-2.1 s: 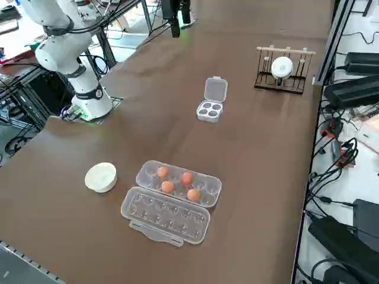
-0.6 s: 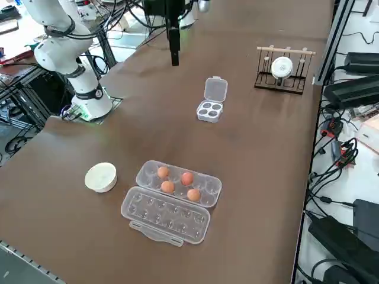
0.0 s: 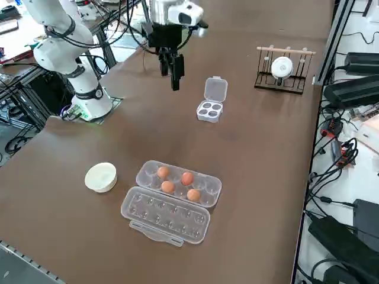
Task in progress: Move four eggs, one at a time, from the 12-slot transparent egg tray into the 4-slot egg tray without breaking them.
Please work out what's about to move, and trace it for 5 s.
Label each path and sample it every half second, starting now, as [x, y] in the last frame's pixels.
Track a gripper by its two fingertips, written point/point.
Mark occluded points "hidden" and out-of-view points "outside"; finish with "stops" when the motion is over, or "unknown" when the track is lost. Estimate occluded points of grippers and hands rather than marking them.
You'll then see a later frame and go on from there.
light brown egg: [163, 172] [163, 172] [163, 172] [163, 172] [163, 172] [163, 172] [163, 172] [163, 172] [162, 172] [162, 172] [165, 161]
gripper: [175, 90]/[164, 76] [170, 125]/[153, 114] [174, 154]/[154, 144] [179, 167]/[160, 159] [173, 173]/[154, 164] [168, 176]/[150, 167] [170, 175]/[152, 168] [170, 177]/[153, 169] [170, 176]/[158, 171] stops

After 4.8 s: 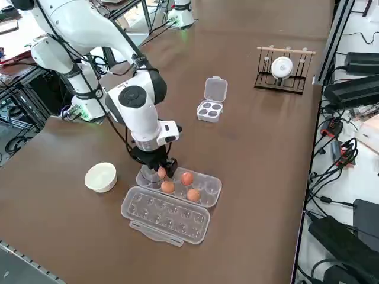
light brown egg: [162, 172] [168, 151] [175, 131] [181, 110] [189, 104] [197, 97] [203, 93] [205, 98] [206, 101] stops
gripper: [170, 176]/[158, 170] [169, 165]/[156, 159] [169, 140]/[157, 133] [185, 117]/[176, 108] [197, 96]/[192, 87] [203, 91]/[199, 84] [207, 98]/[203, 91] [208, 103]/[204, 96] stops

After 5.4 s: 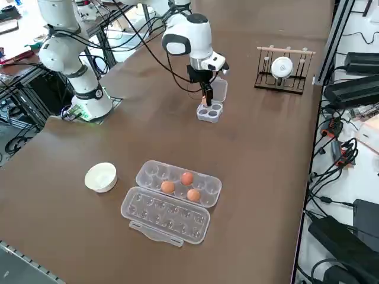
gripper: [209, 105]/[206, 98] [210, 106]/[206, 96] [209, 104]/[203, 91] [202, 120]/[191, 107] [197, 148]/[181, 136] [204, 164]/[182, 156] [200, 175]/[178, 167] [195, 180]/[175, 172] [194, 182]/[174, 173] [193, 182]/[175, 175] [195, 184]/[178, 177]

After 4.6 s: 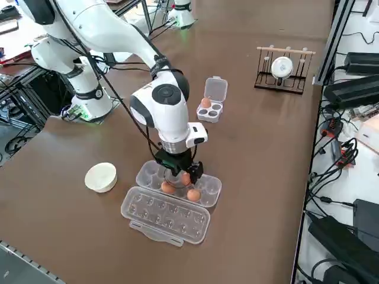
reddish brown egg: [187, 178] [187, 178] [187, 179] [186, 173] [184, 162] [182, 150] [189, 129] [198, 104] [206, 95] [211, 95] [213, 98]
gripper: [193, 182]/[175, 175] [196, 184]/[179, 177] [195, 183]/[180, 177] [193, 183]/[180, 177] [191, 179]/[178, 173] [188, 162]/[176, 155] [194, 129]/[185, 119] [202, 108]/[196, 99] [209, 99]/[206, 90] [214, 97]/[213, 89] [217, 98]/[216, 90]

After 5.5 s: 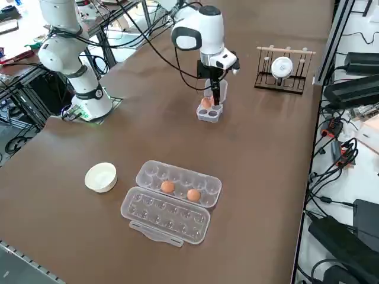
gripper: [217, 104]/[216, 96] [215, 108]/[214, 100] [216, 108]/[215, 100] [216, 108]/[215, 98] [216, 107]/[215, 94] [214, 108]/[209, 95] [205, 124]/[192, 111] [185, 153]/[167, 141] [178, 176]/[159, 166] [181, 184]/[161, 176] [183, 187]/[163, 180]

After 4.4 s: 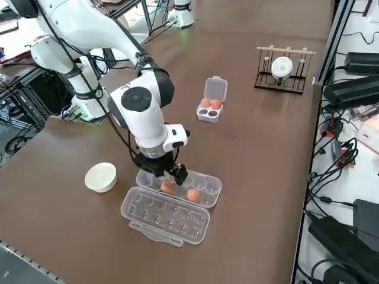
light brown egg: [168, 187] [168, 187] [168, 187] [168, 188] [168, 188] [168, 184] [171, 172] [181, 142] [197, 114] [203, 105] [205, 101]
gripper: [180, 184]/[160, 174] [183, 186]/[163, 179] [180, 189]/[161, 182] [177, 191]/[160, 184] [175, 190]/[162, 185] [175, 189]/[162, 184] [177, 177]/[163, 172] [186, 146]/[174, 139] [203, 119]/[194, 110] [210, 105]/[202, 97] [211, 102]/[205, 94]

